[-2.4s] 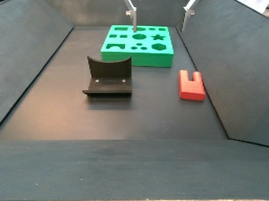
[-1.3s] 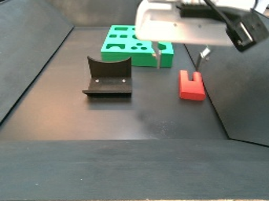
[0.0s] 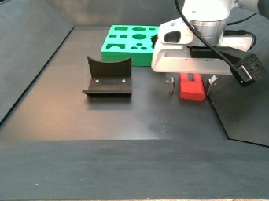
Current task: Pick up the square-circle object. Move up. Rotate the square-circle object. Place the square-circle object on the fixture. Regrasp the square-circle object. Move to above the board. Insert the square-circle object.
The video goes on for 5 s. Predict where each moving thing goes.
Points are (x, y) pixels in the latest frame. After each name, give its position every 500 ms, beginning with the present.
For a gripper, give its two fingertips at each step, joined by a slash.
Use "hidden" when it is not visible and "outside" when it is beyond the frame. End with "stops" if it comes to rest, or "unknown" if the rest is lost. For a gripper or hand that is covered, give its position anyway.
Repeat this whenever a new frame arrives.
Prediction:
red square-circle object: (192, 86) (189, 85) (190, 86) (188, 85) (183, 73) (179, 62) (178, 57) (182, 59) (186, 60) (189, 61) (190, 63)
gripper: (173, 92)/(203, 93) (181, 92)/(195, 93) (182, 93)/(196, 93) (180, 92)/(194, 93) (183, 82)/(198, 83) (172, 69)/(188, 71) (167, 64)/(183, 66) (168, 63)/(182, 68) (170, 62)/(180, 69) (172, 61)/(178, 69) (175, 61)/(175, 69)

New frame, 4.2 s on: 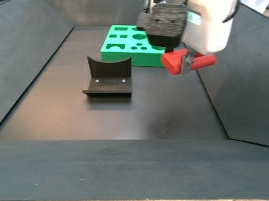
red square-circle object: (188, 60) (189, 62) (190, 64) (189, 66) (188, 68) (183, 68) (180, 73) (179, 81) (177, 89) (174, 96) (173, 102)
gripper: (171, 62)/(179, 69) (173, 61)/(177, 69) (176, 61)/(174, 69) (178, 62)/(171, 69) (180, 63)/(169, 68) (182, 64)/(167, 66) (183, 65)/(167, 66) (180, 80)/(166, 80) (177, 91)/(164, 92) (184, 93)/(154, 94) (188, 77)/(155, 79)

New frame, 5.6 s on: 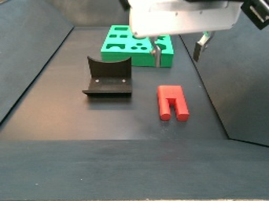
gripper: (193, 60)/(159, 64) (188, 61)/(162, 71) (184, 59)/(166, 74) (178, 58)/(173, 75) (172, 58)/(179, 76) (167, 59)/(186, 75) (162, 60)/(190, 73) (159, 62)/(193, 70) (158, 65)/(194, 67) (158, 68)/(193, 68) (157, 83)/(189, 83)

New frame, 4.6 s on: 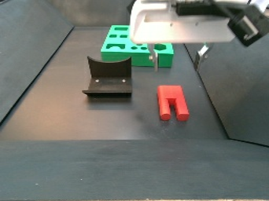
gripper: (158, 71)/(192, 70) (157, 85)/(189, 85) (155, 95)/(185, 95) (154, 96)/(185, 96) (154, 96)/(185, 96) (154, 96)/(185, 96) (154, 96)/(185, 96) (154, 96)/(185, 96) (154, 96)/(185, 96) (154, 96)/(185, 96) (162, 95)/(176, 94)

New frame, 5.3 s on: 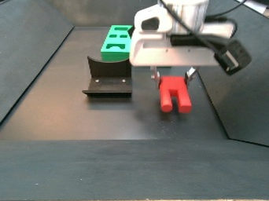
red square-circle object: (174, 93) (178, 77) (183, 58) (175, 42) (159, 30) (144, 23) (129, 24) (114, 25) (108, 26) (108, 36) (111, 49)
gripper: (164, 87)/(178, 87) (165, 74)/(180, 73) (169, 53)/(185, 53) (172, 32)/(191, 32) (151, 24)/(167, 25) (133, 20)/(149, 22) (118, 18)/(134, 21) (107, 20)/(123, 22) (99, 19)/(115, 20) (100, 17)/(116, 18) (103, 36)/(118, 36)

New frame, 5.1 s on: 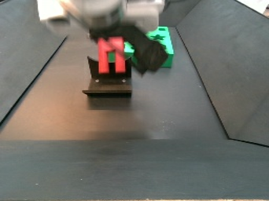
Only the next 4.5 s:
red square-circle object: (111, 51) (110, 59) (109, 66) (109, 72) stops
gripper: (103, 42)/(117, 41) (102, 63)/(115, 62) (102, 63)/(115, 63) (91, 52)/(122, 52) (86, 29)/(121, 28) (87, 6)/(122, 4) (88, 7)/(122, 4) (88, 9)/(123, 5) stops

